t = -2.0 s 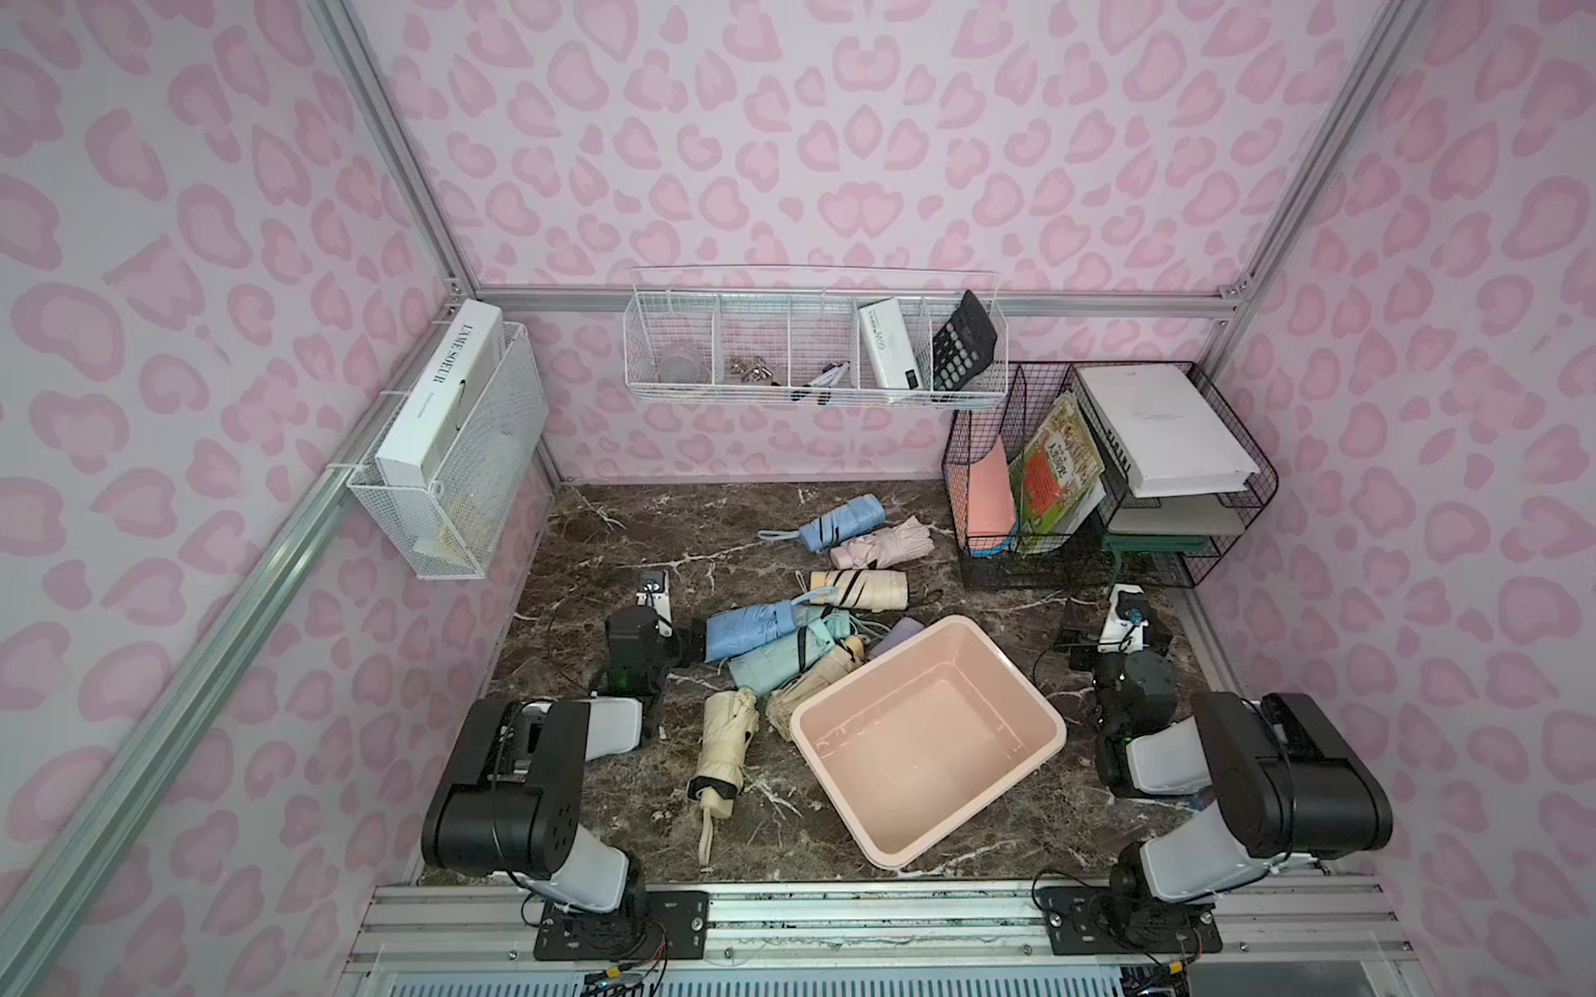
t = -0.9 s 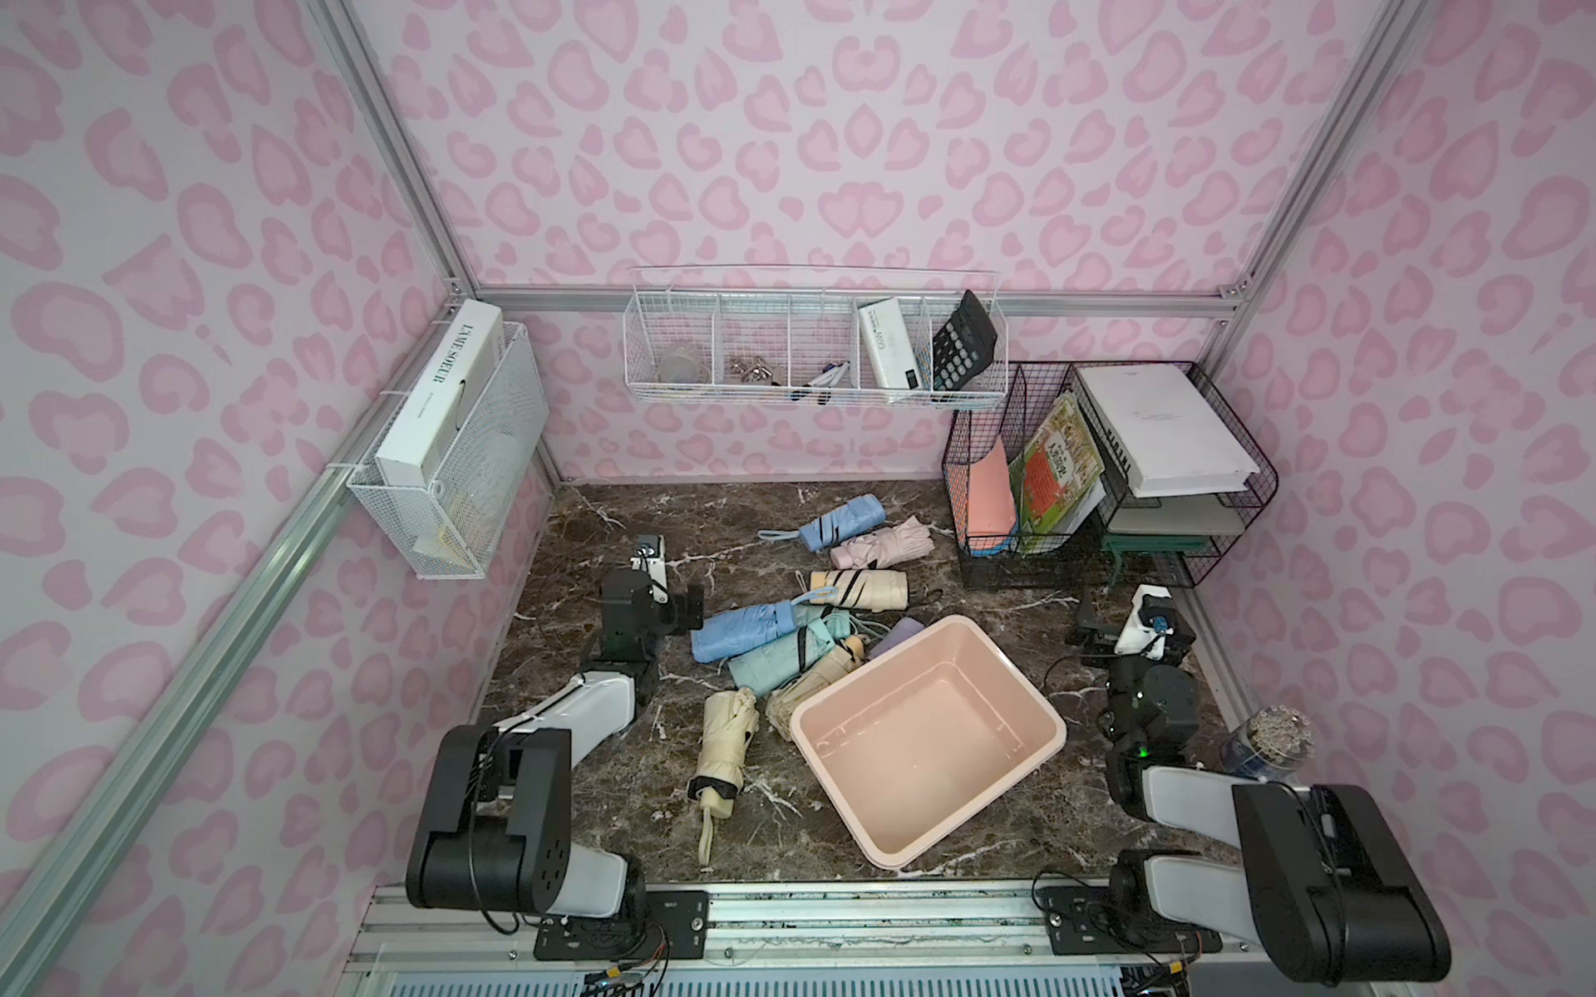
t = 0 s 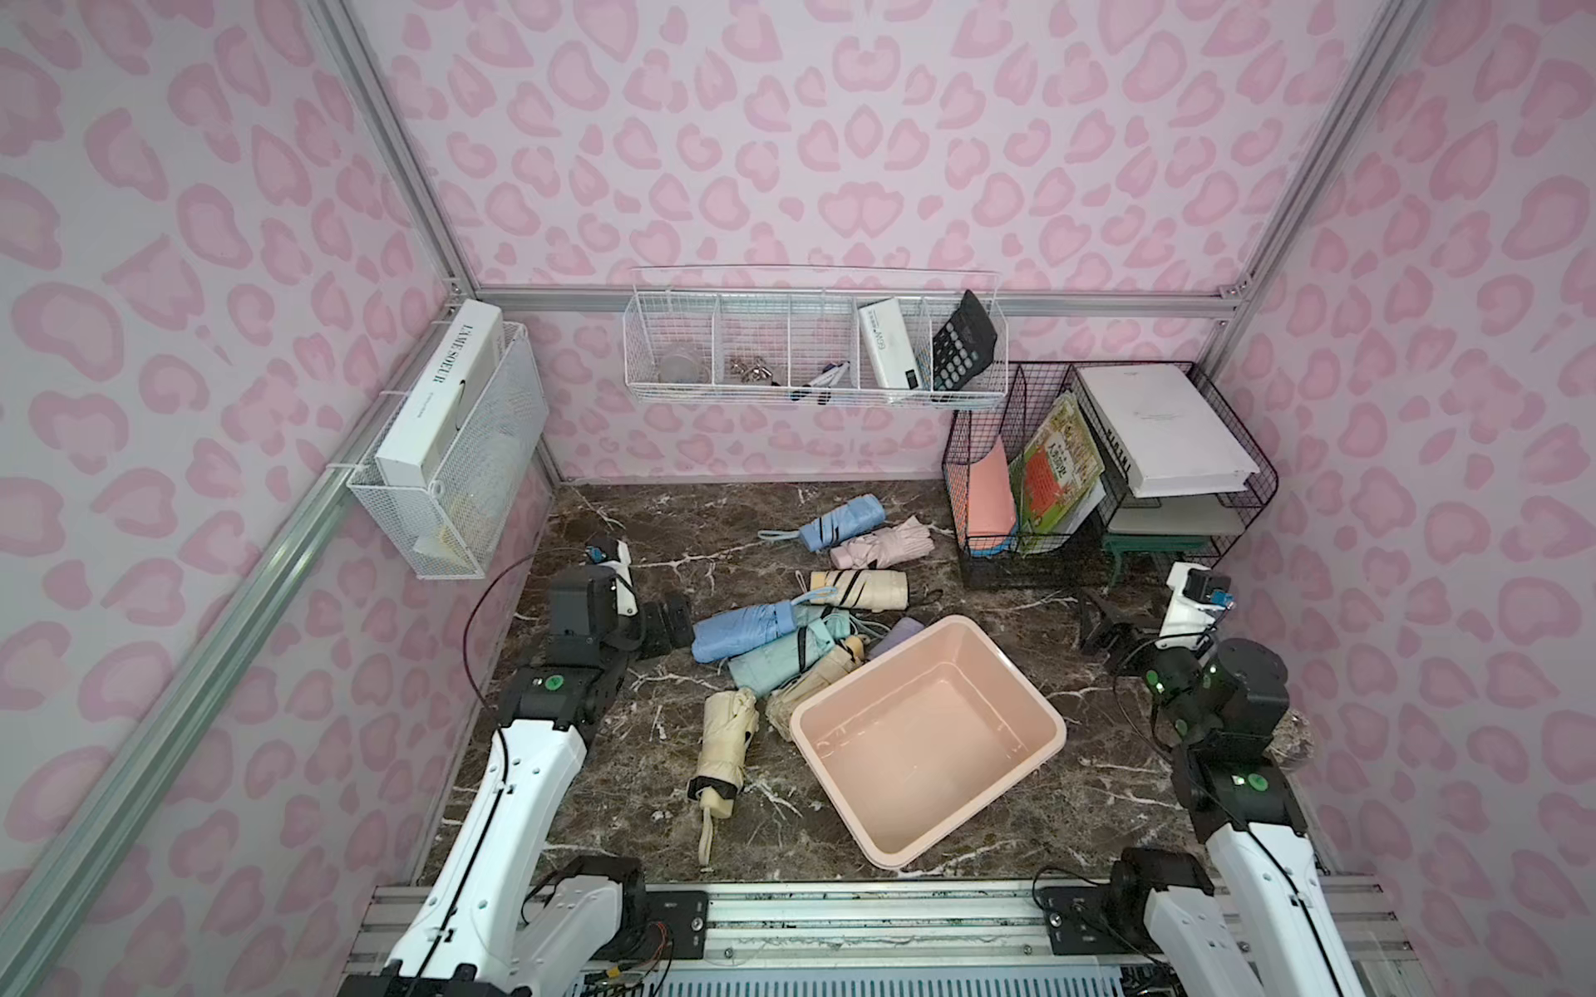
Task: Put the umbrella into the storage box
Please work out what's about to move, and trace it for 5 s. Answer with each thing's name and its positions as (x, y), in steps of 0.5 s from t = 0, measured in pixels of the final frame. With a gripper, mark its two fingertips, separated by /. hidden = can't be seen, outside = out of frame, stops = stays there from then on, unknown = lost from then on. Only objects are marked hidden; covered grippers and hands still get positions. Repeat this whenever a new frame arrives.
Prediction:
cream folded umbrella with black strap: (721, 760) (721, 760) (721, 760) (721, 760) (721, 760) (719, 756) (716, 750) (714, 744) (768, 724) (837, 700) (880, 687)
robot's left gripper: (625, 615)/(689, 601) (645, 690)/(698, 664) (648, 749)/(693, 717) (664, 753)/(721, 727) (675, 758)/(744, 747) (696, 754)/(751, 752) (711, 763)/(748, 762) (713, 746)/(739, 745) (738, 666)/(761, 682) (840, 677)/(843, 709) (884, 679)/(875, 708)
robot's right gripper: (1081, 592)/(1145, 596) (988, 613)/(1044, 595) (962, 636)/(1011, 607) (969, 660)/(1010, 638) (992, 646)/(1030, 631) (976, 614)/(1019, 601) (972, 601)/(1014, 590) (973, 596)/(1015, 586) (957, 575)/(996, 570) (962, 565)/(1003, 562) (921, 613)/(955, 601)

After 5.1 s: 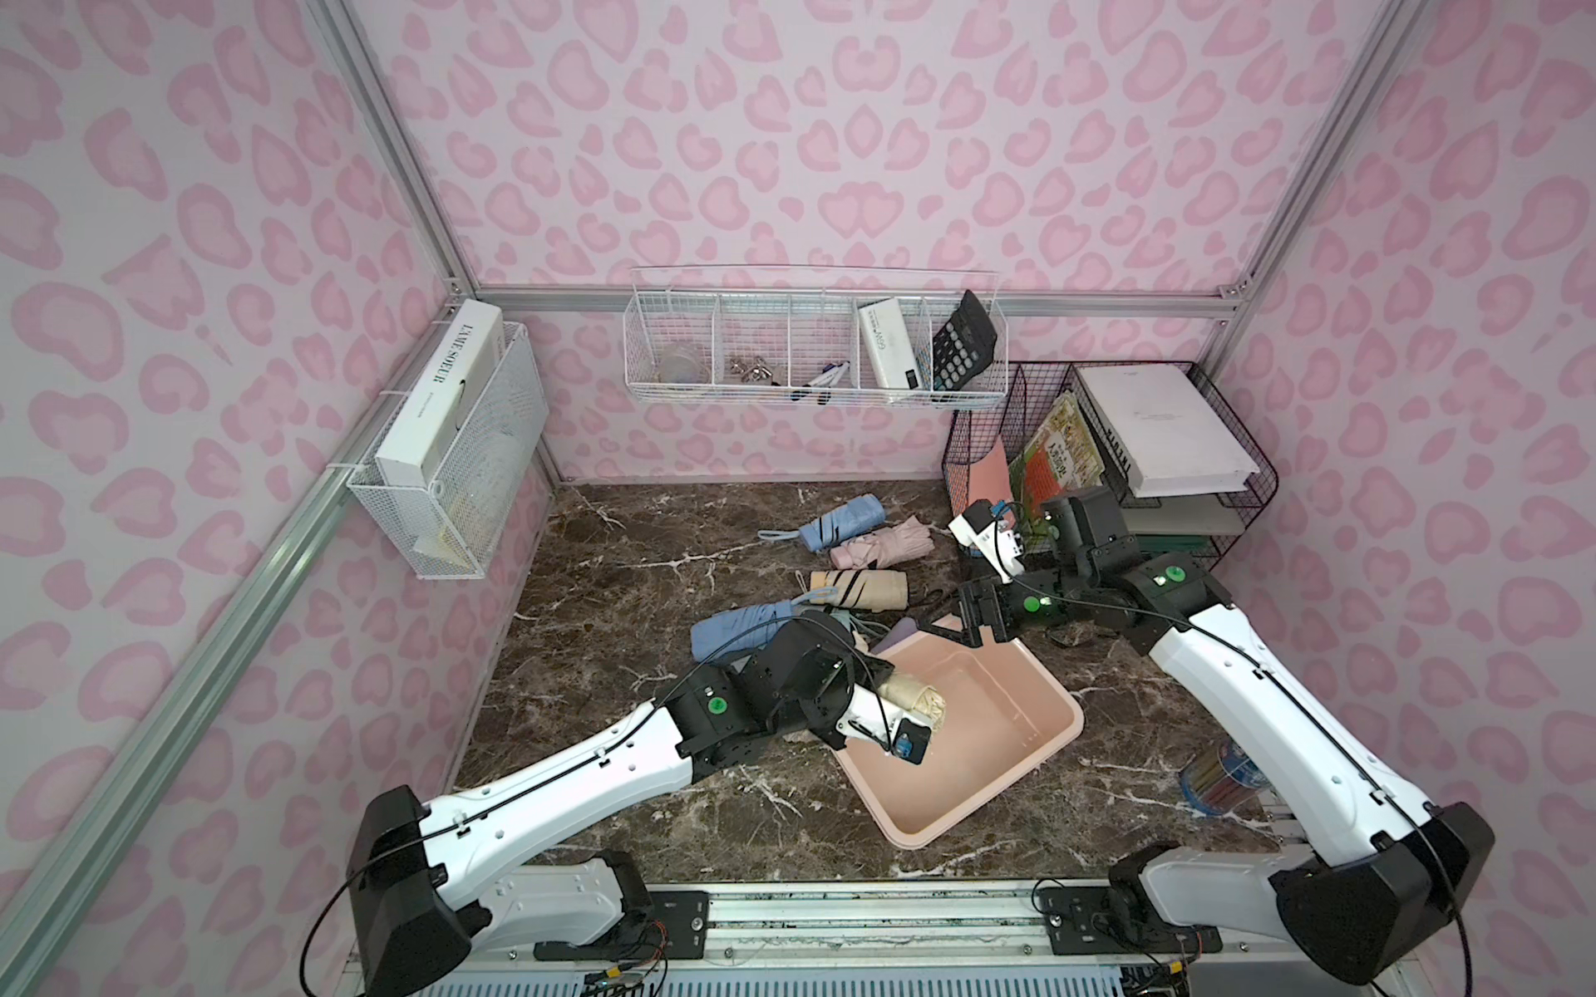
cream folded umbrella with black strap: (888, 685) (910, 653) (908, 651) (905, 651) (903, 653) (905, 663) (910, 670) (913, 675) (928, 720) (915, 743) (903, 765)
robot's left gripper: (890, 668)/(881, 695) (917, 628)/(909, 652) (914, 625)/(905, 647) (913, 630)/(902, 652) (910, 637)/(900, 659) (910, 621)/(892, 687) (901, 631)/(887, 701) (890, 642)/(876, 714) (828, 615)/(852, 695) (744, 644)/(807, 675) (717, 688)/(782, 694)
robot's right gripper: (919, 622)/(950, 611) (910, 636)/(936, 631) (917, 663)/(943, 654) (901, 688)/(926, 672) (900, 689)/(911, 680) (909, 693)/(916, 685) (914, 699)/(921, 692) (916, 702)/(923, 694) (935, 747)/(944, 739) (921, 786)/(931, 779) (909, 782)/(921, 776)

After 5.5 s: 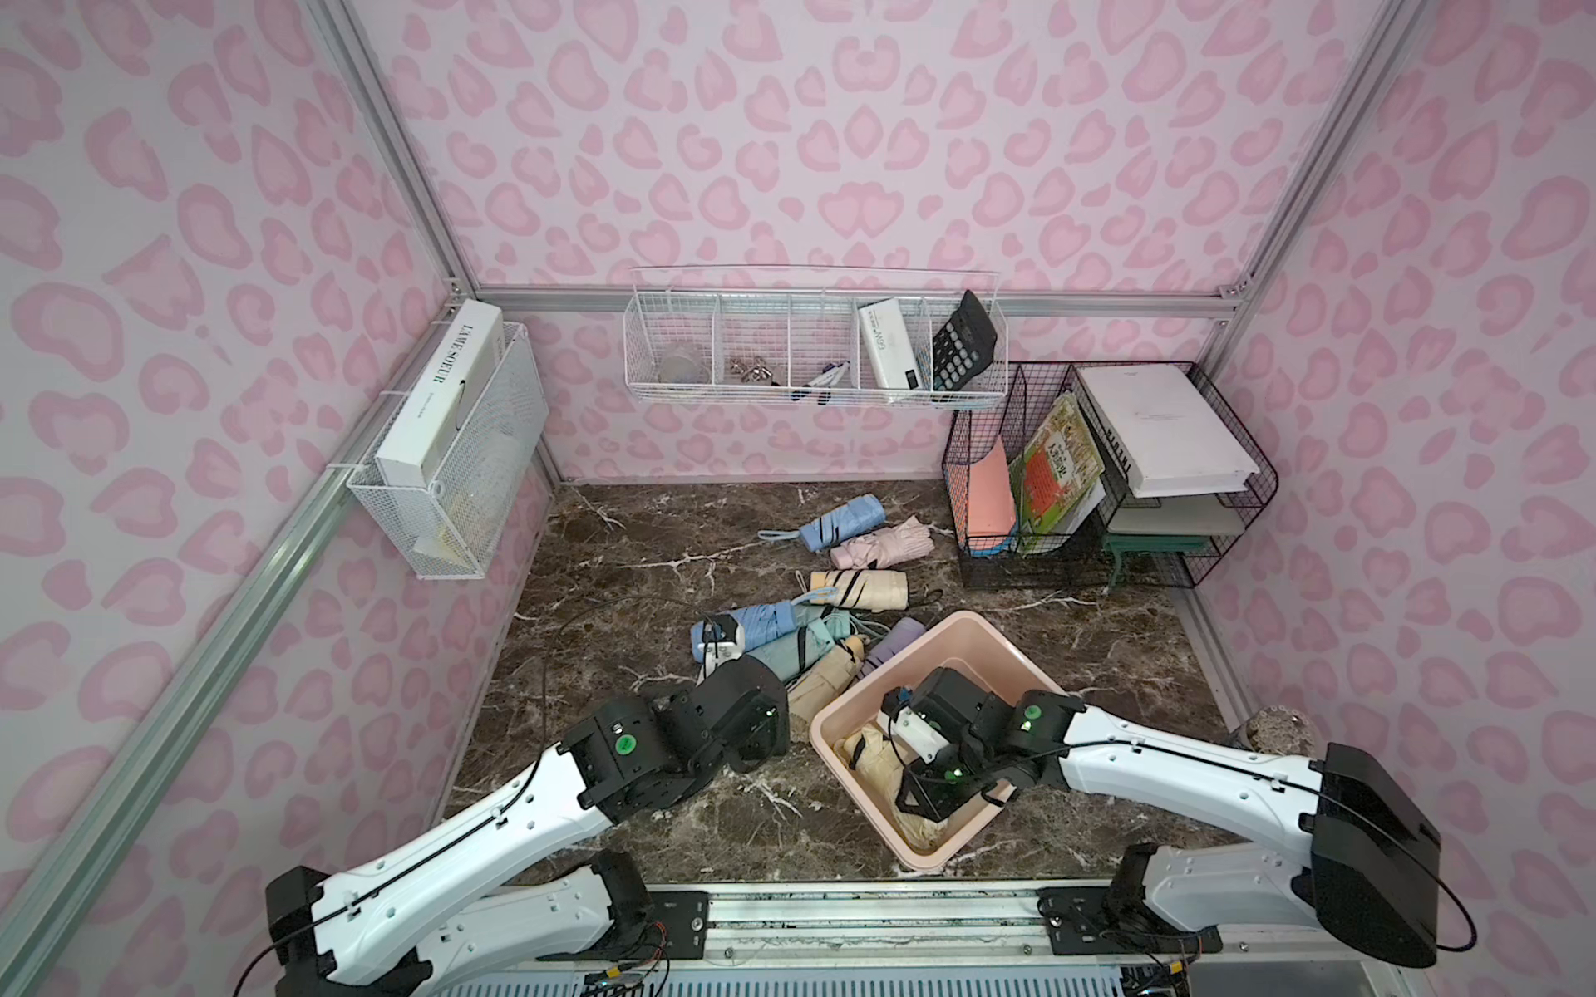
blue folded umbrella: (751, 628) (751, 628) (751, 628) (751, 628) (751, 628) (751, 628) (749, 630) (743, 631) (734, 631) (752, 596) (772, 603)
robot's left gripper: (721, 708)/(784, 706) (719, 708)/(783, 703) (724, 658)/(792, 672) (730, 628)/(769, 682) (723, 614)/(752, 662) (726, 607)/(752, 651) (734, 615)/(756, 653) (741, 625)/(751, 641) (733, 626)/(743, 637) (751, 588)/(764, 596) (769, 599)/(783, 601)
robot's right gripper: (900, 807)/(911, 798) (882, 795)/(917, 766) (914, 680)/(951, 662) (930, 623)/(968, 611) (935, 617)/(972, 607) (935, 613)/(972, 605) (939, 614)/(976, 607) (943, 614)/(980, 607) (940, 610)/(977, 602) (925, 605)/(961, 593) (867, 621)/(897, 601)

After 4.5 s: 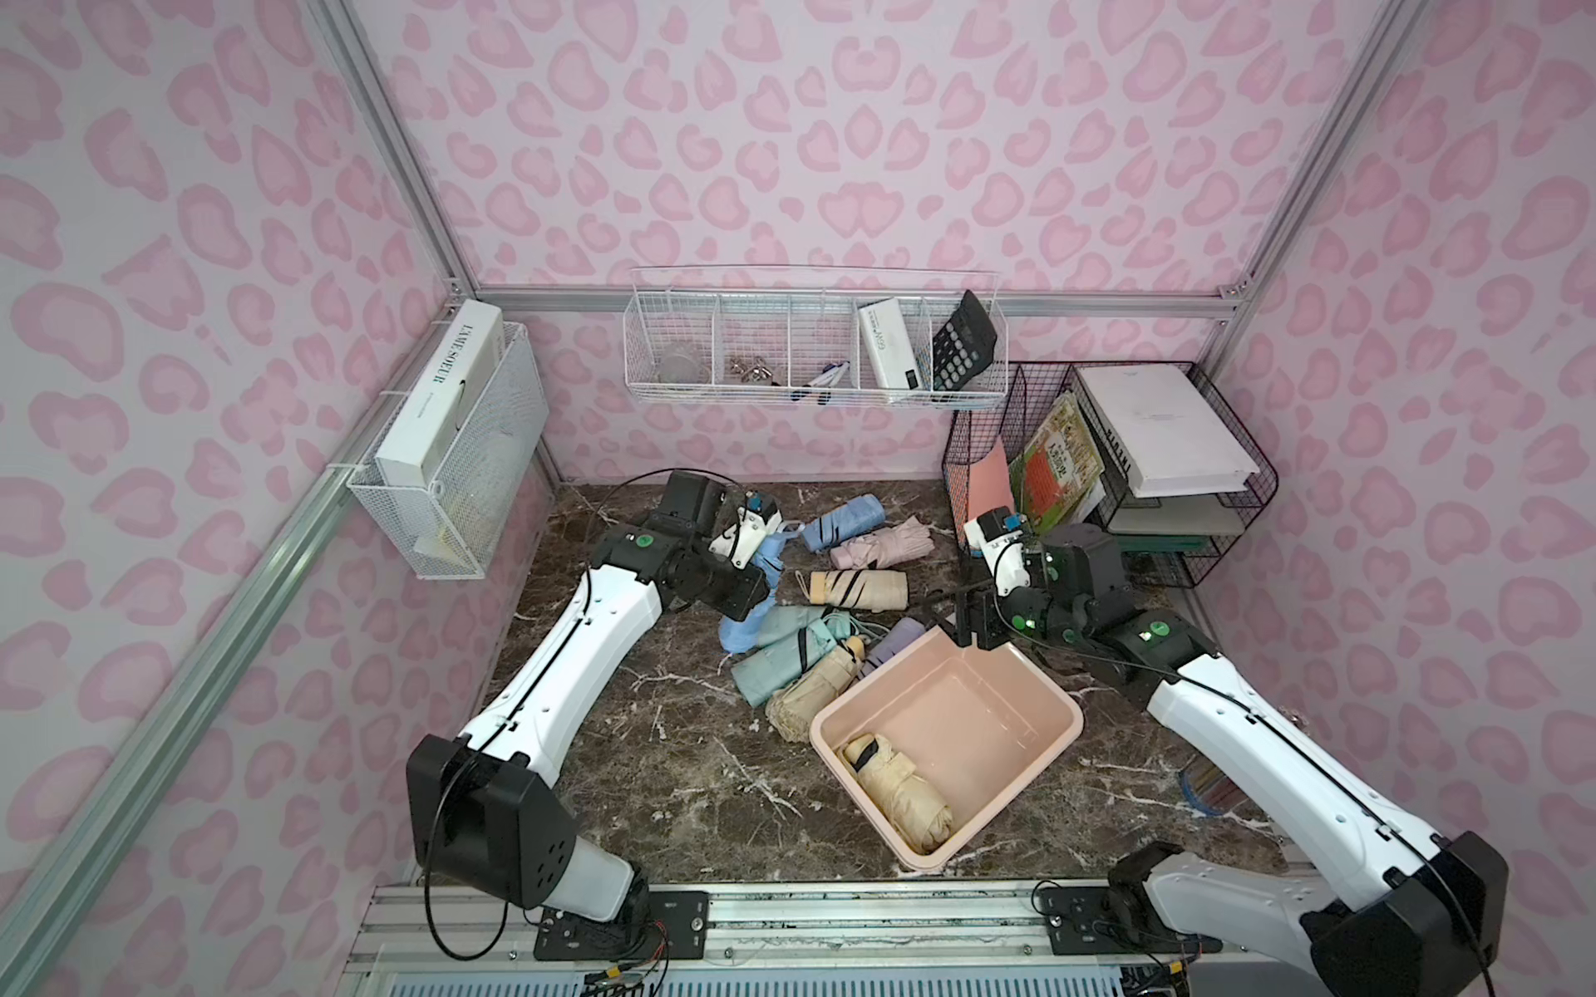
pink plastic storage box: (945, 740) (945, 740) (945, 740) (945, 740) (945, 740) (945, 740) (945, 740) (945, 740) (945, 740) (923, 711) (922, 705)
blue folded umbrella: (753, 593) (773, 603) (794, 613) (806, 611) (808, 613) (826, 625) (864, 655) (898, 696) (933, 738) (917, 719) (914, 727)
robot's left gripper: (754, 587)/(768, 594) (769, 601)/(783, 604) (793, 608)/(806, 606) (806, 609)/(819, 607) (807, 609)/(819, 606) (788, 602)/(830, 593) (742, 604)/(787, 587) (729, 638)/(772, 617) (719, 668)/(763, 647) (712, 679)/(756, 659) (734, 736)/(777, 710)
robot's right gripper: (922, 606)/(957, 593) (861, 619)/(890, 598) (802, 667)/(832, 625) (786, 649)/(816, 608) (793, 633)/(808, 615) (812, 635)/(819, 626) (882, 669)/(890, 661) (930, 734)/(940, 727) (927, 753)/(938, 747) (904, 716)/(915, 711) (902, 750)/(924, 728)

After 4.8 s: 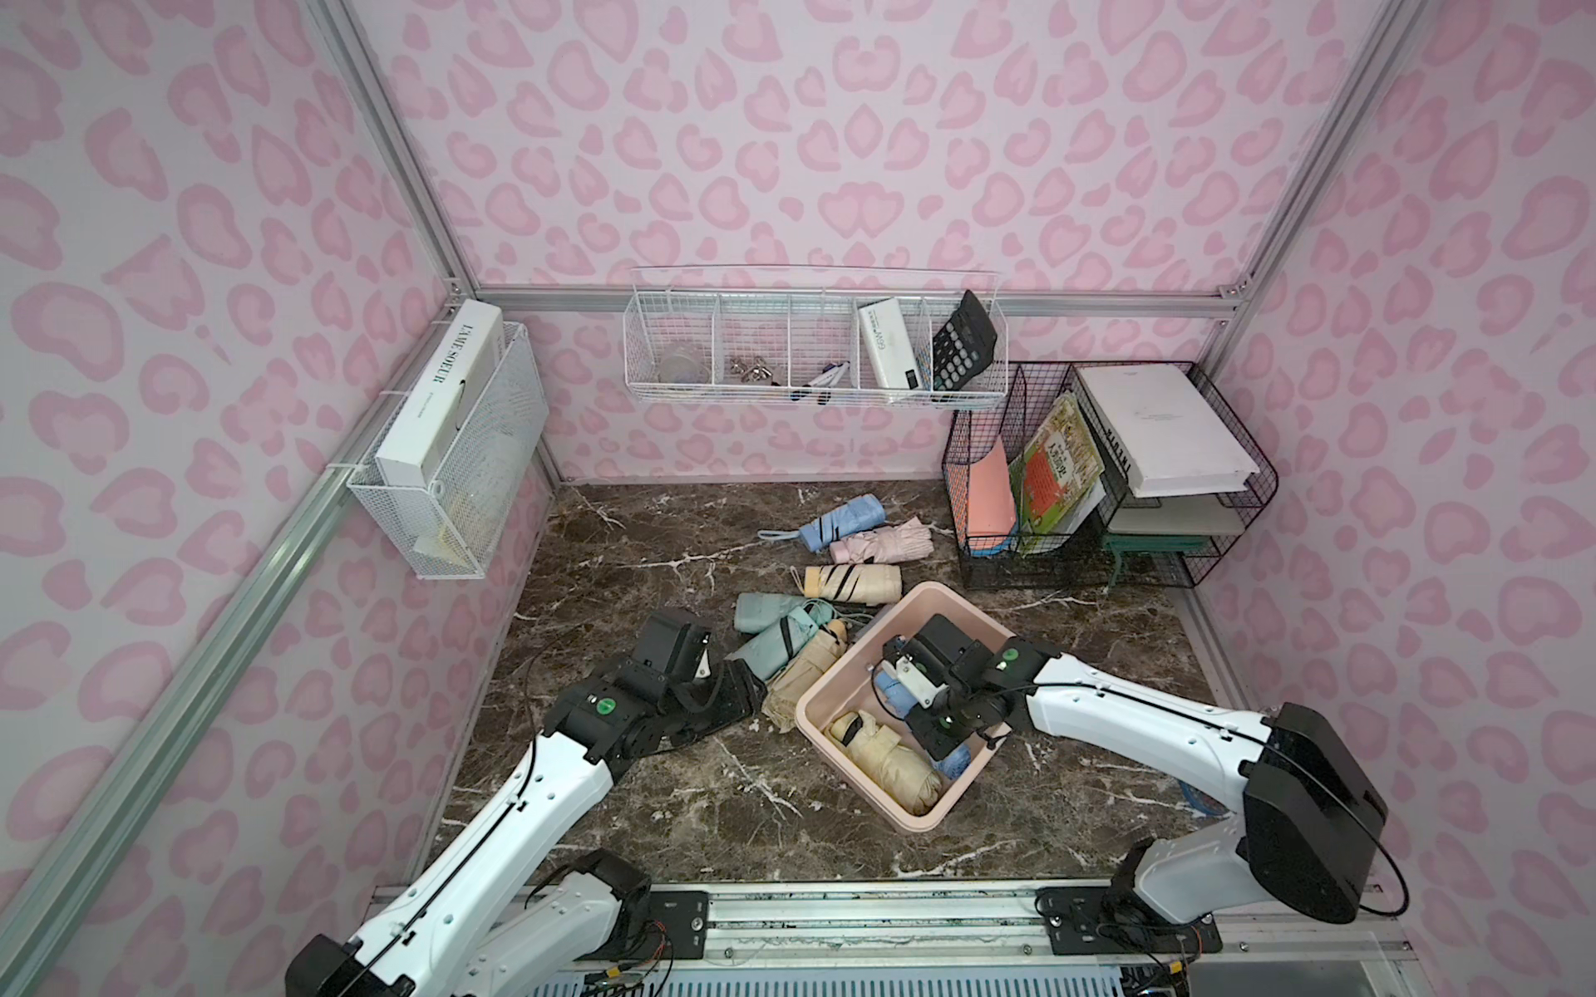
pink plastic storage box: (920, 705) (925, 705) (959, 698) (992, 689) stops
cream folded umbrella with black strap: (880, 758) (883, 763) (907, 750) (934, 730) stops
blue folded umbrella: (920, 718) (905, 740) (933, 729) (965, 715) stops
mint green folded umbrella: (778, 643) (778, 643) (777, 644) (772, 649) (771, 651) (771, 651) (768, 650) (757, 649) (748, 654) (743, 663) (741, 665)
tan folded umbrella: (801, 675) (801, 675) (801, 676) (801, 679) (801, 680) (801, 680) (795, 681) (772, 682) (769, 685) (786, 686) (795, 683)
robot's left gripper: (730, 709)/(767, 690) (777, 749)/(824, 720) (856, 694)/(878, 685) (813, 646)/(865, 644) (745, 651)/(785, 678) (752, 637)/(787, 665) (753, 645)/(780, 667) (744, 647)/(762, 659) (733, 655)/(753, 663) (729, 661)/(777, 669) (707, 670)/(762, 678)
robot's right gripper: (918, 735)/(927, 727) (894, 721)/(936, 688) (925, 657)/(973, 636) (952, 626)/(1001, 613) (926, 595)/(972, 577) (928, 596)/(972, 580) (925, 598)/(970, 583) (920, 599)/(963, 585) (873, 612)/(909, 594) stops

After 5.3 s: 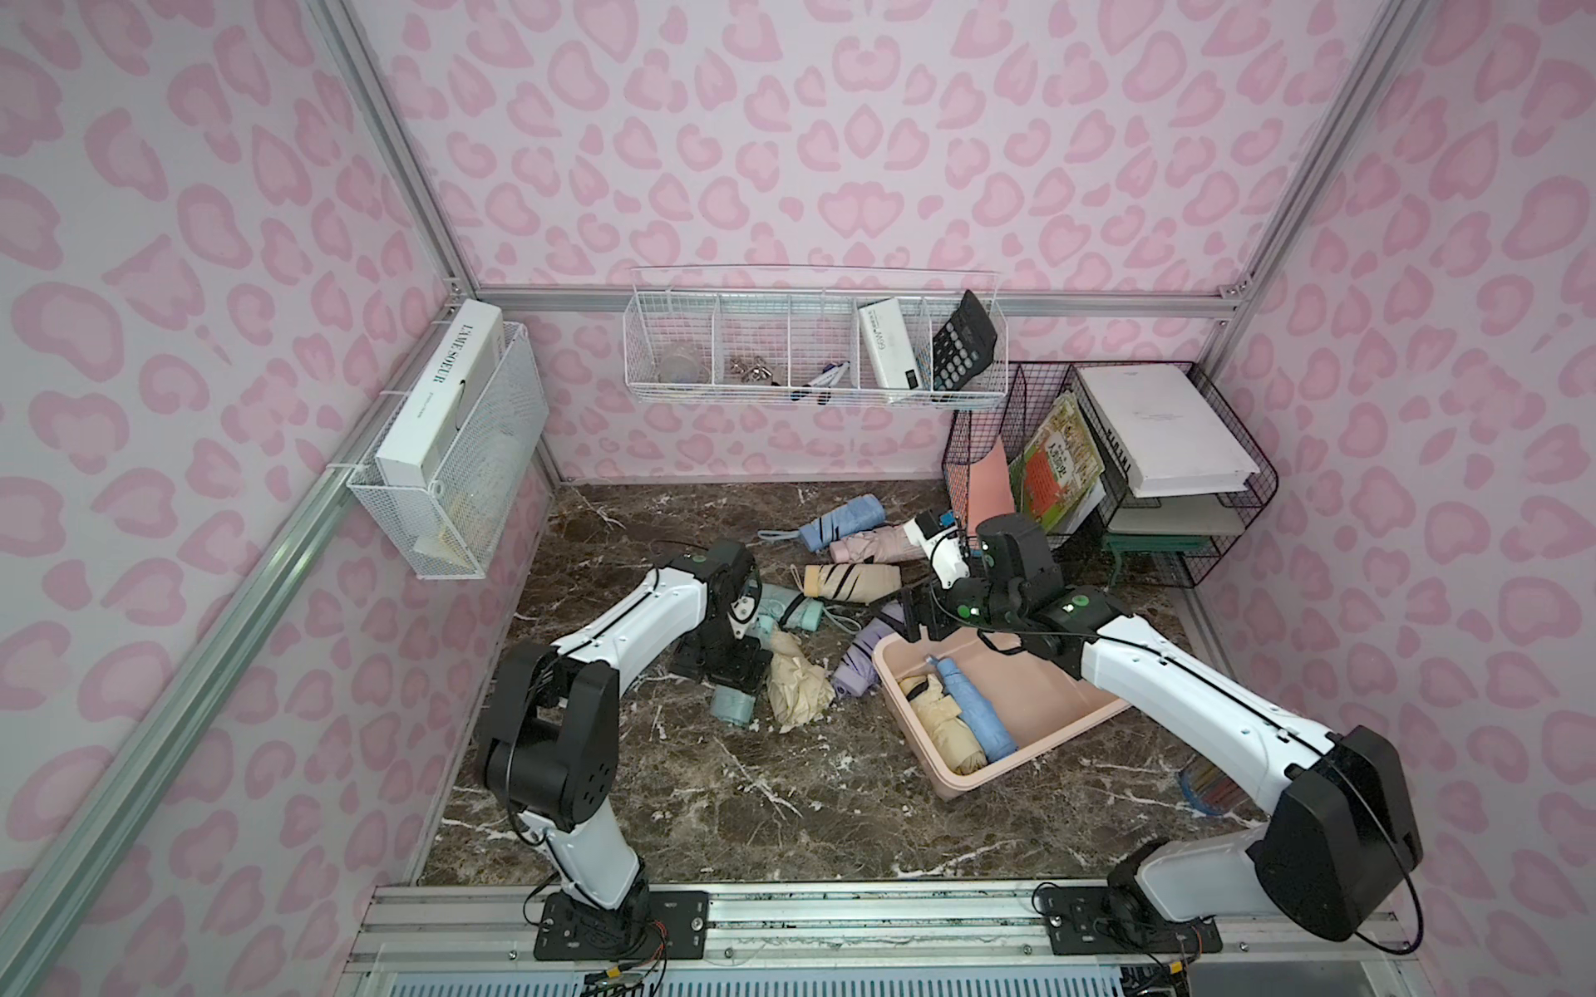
mint green folded umbrella: (741, 665) (743, 663) (772, 636) (810, 606) (830, 599) (867, 602) (974, 630) (1011, 659) (1004, 683) (995, 706) (995, 710)
robot's left gripper: (707, 680)/(759, 694) (733, 669)/(759, 676) (719, 640)/(743, 644) (811, 601)/(831, 598) (828, 602)/(846, 599) (810, 602)/(851, 591) (832, 705)/(884, 680) (883, 710)/(919, 692) (893, 676)/(900, 673) (888, 672)/(899, 671) (853, 644)/(901, 634)
robot's right gripper: (871, 608)/(906, 589) (873, 606)/(907, 588) (866, 612)/(899, 592) (808, 653)/(836, 612) (806, 636)/(824, 610) (854, 631)/(864, 622) (971, 671)/(987, 668) (1004, 665)/(1020, 662) (988, 696)/(1004, 692) (971, 711)/(1019, 707) (946, 633)/(997, 628)

